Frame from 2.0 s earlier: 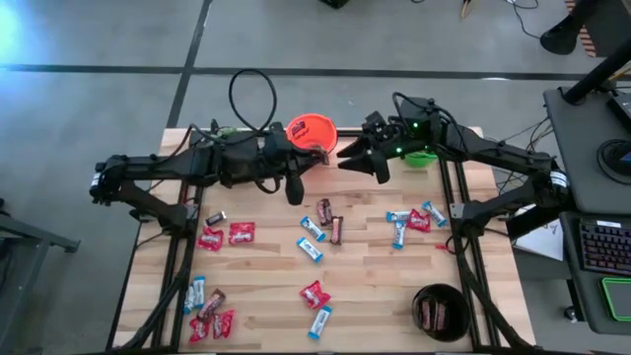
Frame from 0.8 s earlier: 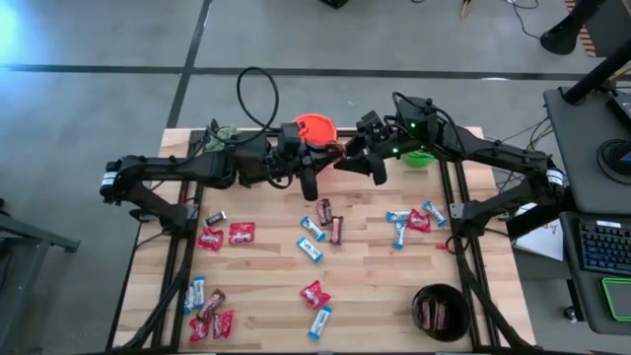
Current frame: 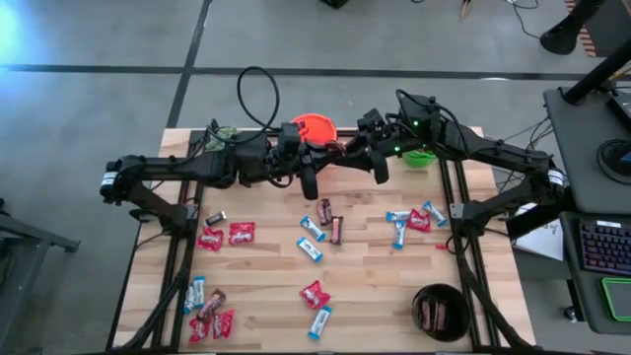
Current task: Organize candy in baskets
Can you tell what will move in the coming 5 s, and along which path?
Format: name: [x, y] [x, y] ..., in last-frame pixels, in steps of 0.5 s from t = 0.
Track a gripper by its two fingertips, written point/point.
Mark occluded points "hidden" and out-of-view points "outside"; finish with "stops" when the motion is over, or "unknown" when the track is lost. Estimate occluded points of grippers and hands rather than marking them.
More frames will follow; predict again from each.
brown candy bar: [336, 150] [336, 150] [336, 150] [338, 150] [349, 158] [367, 174] [387, 193] [403, 212] [405, 249] [418, 284] [430, 302]
robot's left gripper: [341, 151]/[341, 151] [342, 153]/[342, 153] [342, 152]/[342, 152] [341, 153]/[343, 157] [334, 161]/[336, 170] [325, 163]/[327, 173] [317, 170]/[318, 181] [296, 173]/[297, 184] [283, 178]/[284, 189] [278, 181]/[278, 192] [278, 181]/[278, 192]
robot's right gripper: [334, 161]/[333, 155] [335, 162]/[334, 159] [335, 161]/[334, 159] [336, 161]/[335, 160] [348, 166]/[348, 165] [375, 180]/[375, 179] [400, 202]/[400, 201] [408, 222]/[409, 222] [413, 259]/[414, 258] [429, 294]/[429, 293] [458, 319]/[459, 319]

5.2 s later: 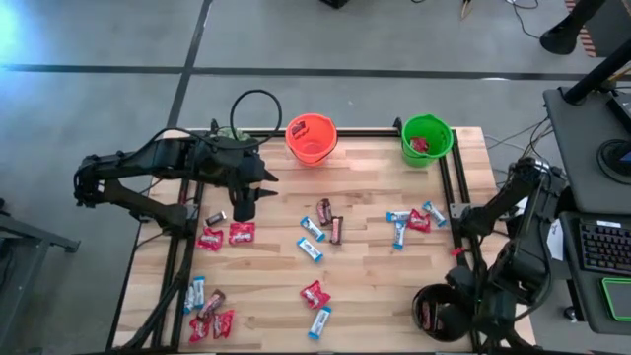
robot's right gripper: [464, 324]/[465, 323] [464, 311]/[470, 308] [449, 305]/[458, 300] [421, 269]/[433, 264] [399, 235]/[413, 231] [391, 216]/[406, 213] [395, 219]/[410, 219] [395, 226]/[409, 227] [395, 230]/[409, 233] stops

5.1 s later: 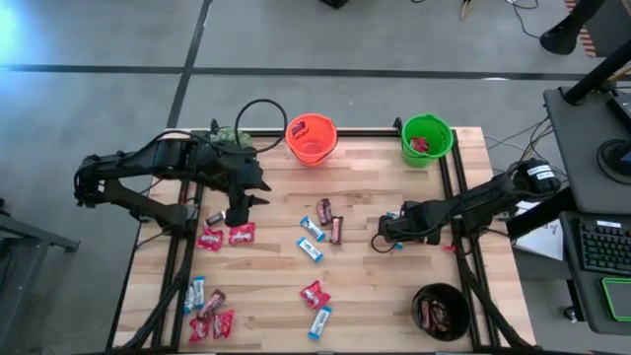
blue and white candy bar: [399, 234] [400, 230] [400, 227] [400, 217] [404, 187] [416, 172] [424, 160] [419, 149] [417, 142] [416, 140] [415, 131]
robot's left gripper: [270, 192]/[269, 202] [270, 192]/[269, 202] [267, 193]/[266, 203] [267, 193]/[266, 203] [267, 193]/[266, 203] [266, 180]/[267, 190] [268, 162]/[271, 172] [263, 144]/[269, 153] [265, 145]/[271, 153] [261, 136]/[268, 143] [254, 119]/[262, 126]
robot's right gripper: [395, 233]/[405, 235] [398, 233]/[399, 234] [389, 233]/[390, 233] [400, 215]/[401, 215] [399, 180]/[399, 180] [414, 165]/[414, 165] [422, 155]/[422, 155] [422, 146]/[422, 146] [419, 145]/[419, 145] [418, 144]/[419, 143] [418, 138]/[418, 138]

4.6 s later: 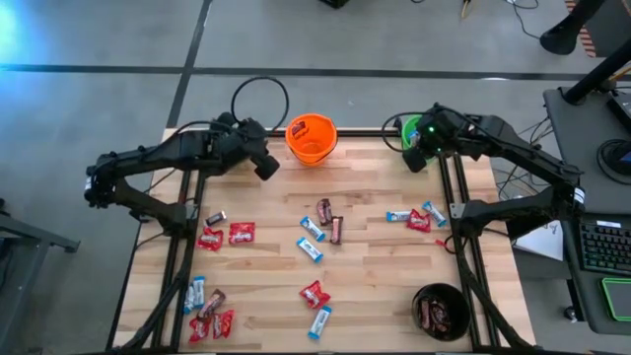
blue and white candy bar: [416, 140] [415, 129] [414, 117] [399, 109] [368, 109] [338, 108] [319, 107] [311, 117] [314, 144] [314, 150] [314, 150]
robot's left gripper: [260, 133]/[267, 140] [253, 114]/[260, 121] [241, 94]/[249, 100] [249, 91]/[257, 97] [249, 90]/[256, 96] [248, 92]/[255, 99] [245, 96]/[252, 103] [246, 96]/[252, 104] [250, 101]/[256, 108] [256, 115]/[261, 123] [265, 135]/[269, 143]
robot's right gripper: [418, 143]/[419, 143] [416, 137]/[417, 137] [413, 124]/[414, 123] [391, 115]/[391, 115] [360, 111]/[360, 111] [335, 111]/[335, 111] [316, 109]/[316, 109] [308, 118]/[310, 117] [312, 125]/[317, 120] [328, 142]/[331, 136] [329, 162]/[332, 153]

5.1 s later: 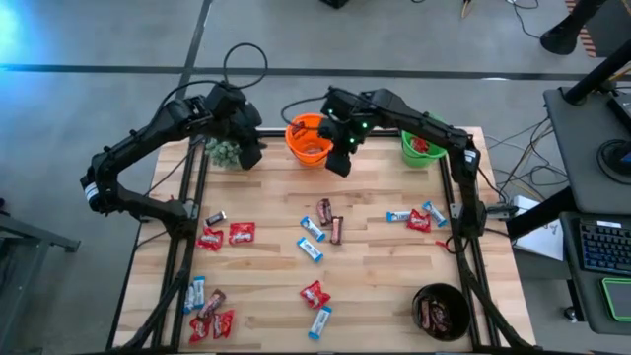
robot's left gripper: [263, 138]/[266, 146] [257, 154]/[259, 162] [254, 174]/[253, 182] [230, 199]/[231, 206] [229, 221]/[232, 228] [236, 220]/[238, 230] [234, 225]/[236, 236] [239, 224]/[241, 234] [243, 230]/[244, 240] stops
robot's right gripper: [328, 167]/[331, 158] [329, 180]/[333, 170] [327, 187]/[333, 177] [328, 192]/[333, 181] [333, 193]/[338, 182] [338, 194]/[342, 182] [349, 187]/[355, 176] [375, 169]/[382, 159] stops

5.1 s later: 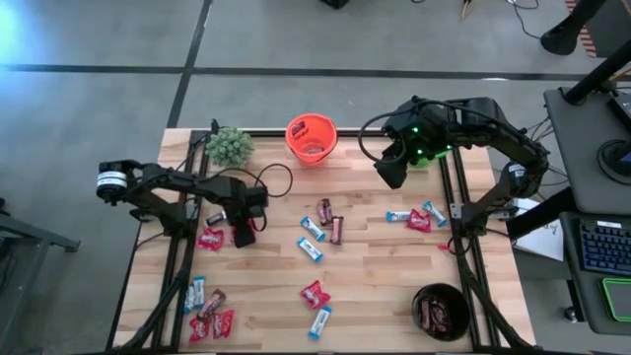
red candy packet: [244, 233] [251, 232] [249, 234] [247, 234] [256, 217] [267, 196] [277, 176] [284, 162] [288, 157] [292, 149] [293, 146]
robot's left gripper: [242, 230]/[244, 237] [247, 232]/[249, 237] [246, 238]/[246, 238] [246, 235]/[246, 235] [255, 217]/[255, 217] [269, 181]/[269, 181] [281, 165]/[281, 165] [283, 163]/[283, 163] [287, 156]/[287, 156] [295, 149]/[295, 149] [297, 146]/[297, 146]
robot's right gripper: [376, 166]/[383, 156] [377, 166]/[384, 155] [378, 165]/[384, 154] [377, 164]/[384, 153] [368, 164]/[374, 153] [354, 160]/[361, 150] [344, 161]/[351, 151] [332, 164]/[338, 156] [313, 152]/[319, 146] [302, 156]/[309, 149] [297, 148]/[305, 142]

